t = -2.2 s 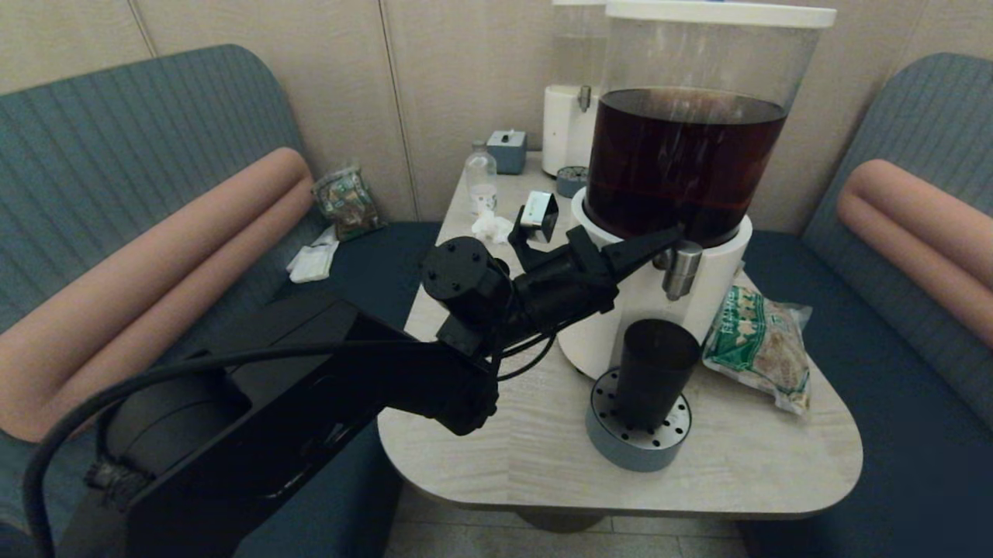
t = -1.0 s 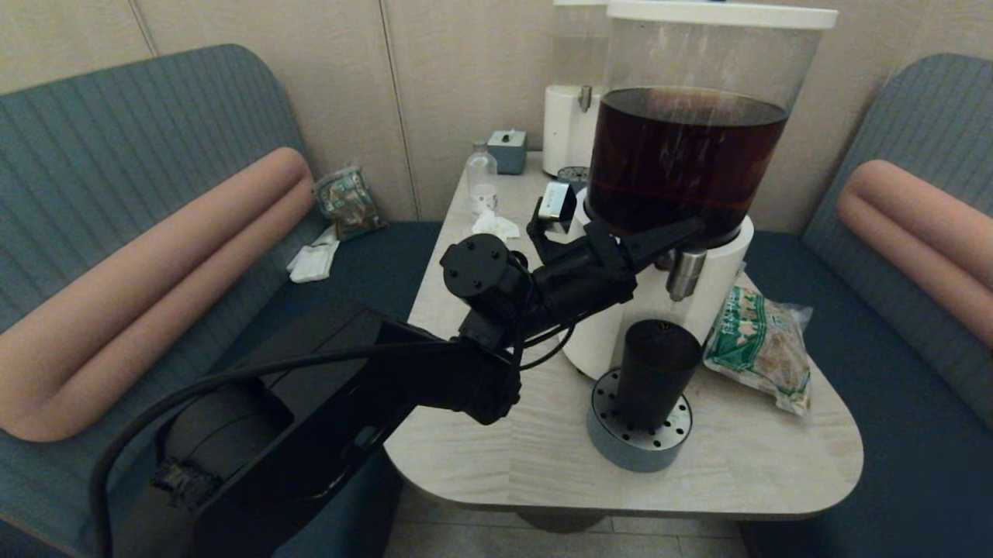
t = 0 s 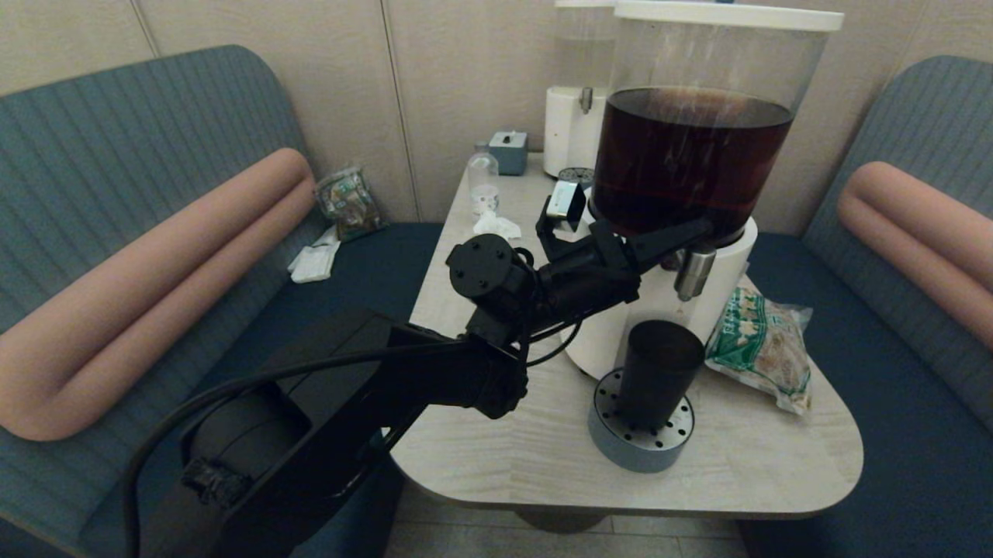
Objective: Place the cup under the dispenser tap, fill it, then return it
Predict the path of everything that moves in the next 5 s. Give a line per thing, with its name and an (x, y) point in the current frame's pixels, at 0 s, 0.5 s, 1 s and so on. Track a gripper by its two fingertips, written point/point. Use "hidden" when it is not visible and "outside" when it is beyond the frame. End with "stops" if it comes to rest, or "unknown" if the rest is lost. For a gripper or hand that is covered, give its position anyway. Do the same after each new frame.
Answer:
black robot gripper: (706, 222)/(712, 226) (700, 228)/(706, 233) (693, 234)/(699, 238) (679, 231)/(685, 236) (669, 236)/(675, 240) (671, 235)/(677, 238) (674, 233)/(680, 236) (678, 239)/(684, 243) (663, 247)/(669, 252) (633, 253)/(638, 258) (602, 259)/(607, 265)

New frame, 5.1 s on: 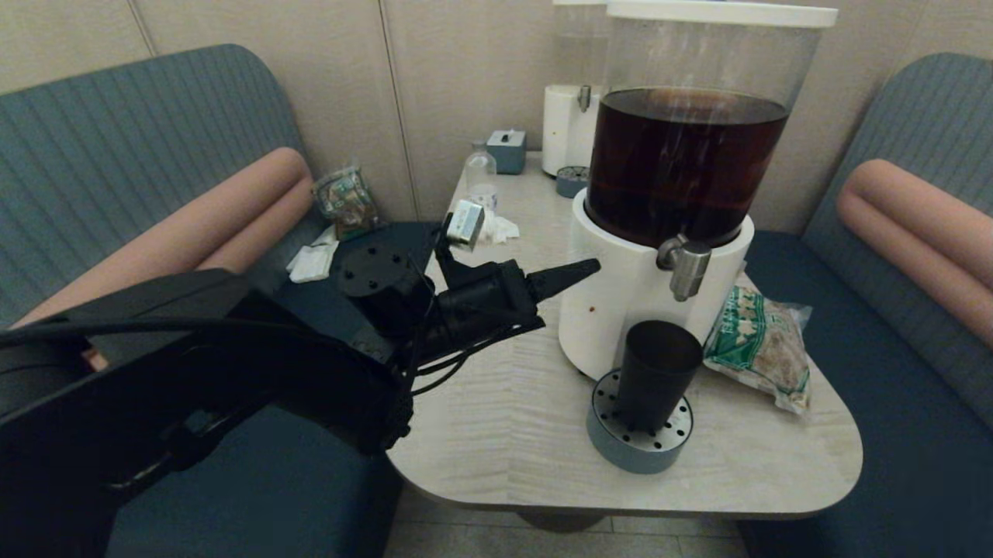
black robot gripper: (594, 260)/(599, 267) (553, 306)/(557, 312) (511, 351)/(516, 357) (499, 356)/(505, 362) (478, 307)/(483, 313) (381, 348)/(390, 355) (282, 373)/(303, 402) (334, 349)/(365, 420) (484, 328)/(513, 417) (565, 328)/(597, 408) (588, 335)/(625, 409)

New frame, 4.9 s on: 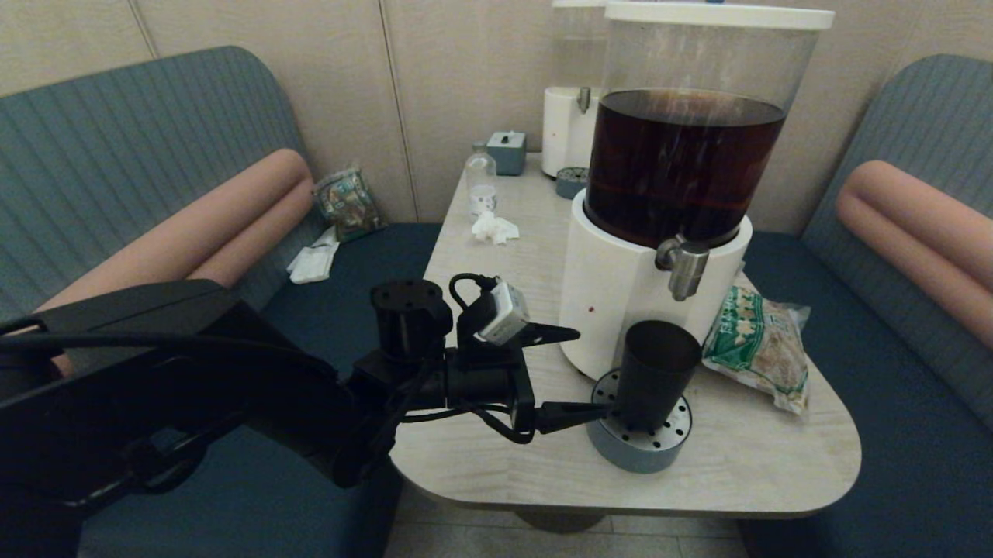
dark plastic cup: (656, 375) (656, 375) (656, 375) (656, 375) (656, 376) (655, 377) (649, 373) (617, 365) (559, 346) (508, 324) (489, 327)
black robot gripper: (580, 335)/(618, 408) (609, 336)/(645, 413) (630, 337)/(665, 415) (641, 339)/(677, 412) (647, 342)/(682, 406) (650, 345)/(680, 401) (644, 344)/(672, 395) (607, 339)/(632, 390) (546, 324)/(571, 370) (496, 308)/(519, 346) (476, 312)/(498, 346)

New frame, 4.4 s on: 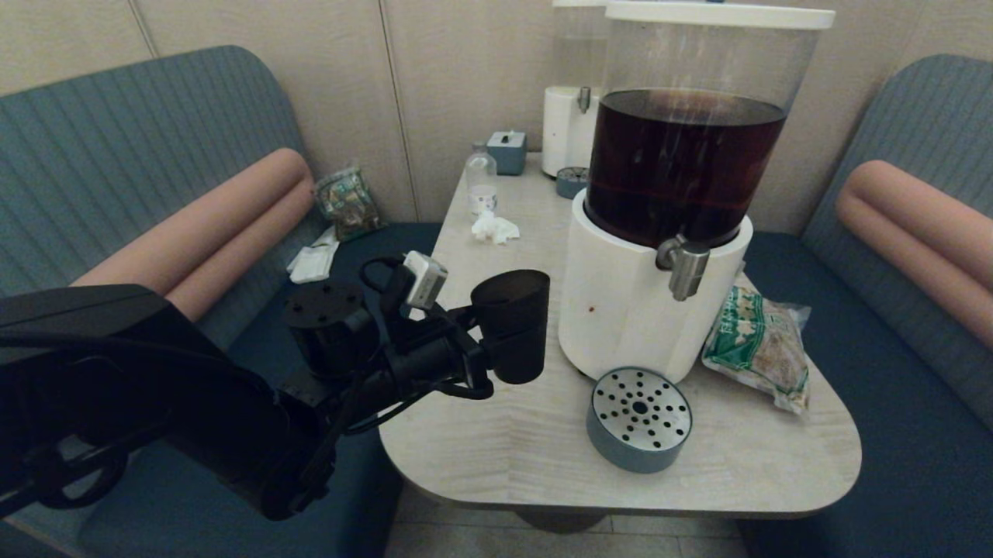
dark plastic cup: (512, 324) (493, 326) (474, 329) (460, 329) stops
black robot gripper: (500, 307)/(523, 346) (480, 311)/(503, 346) (460, 315)/(482, 346) (446, 317)/(468, 345) (443, 316)/(465, 343) (440, 314)/(462, 342) (439, 313)/(462, 342) (439, 315)/(466, 345) (438, 320)/(472, 350) (432, 327)/(473, 357) (397, 341)/(440, 372)

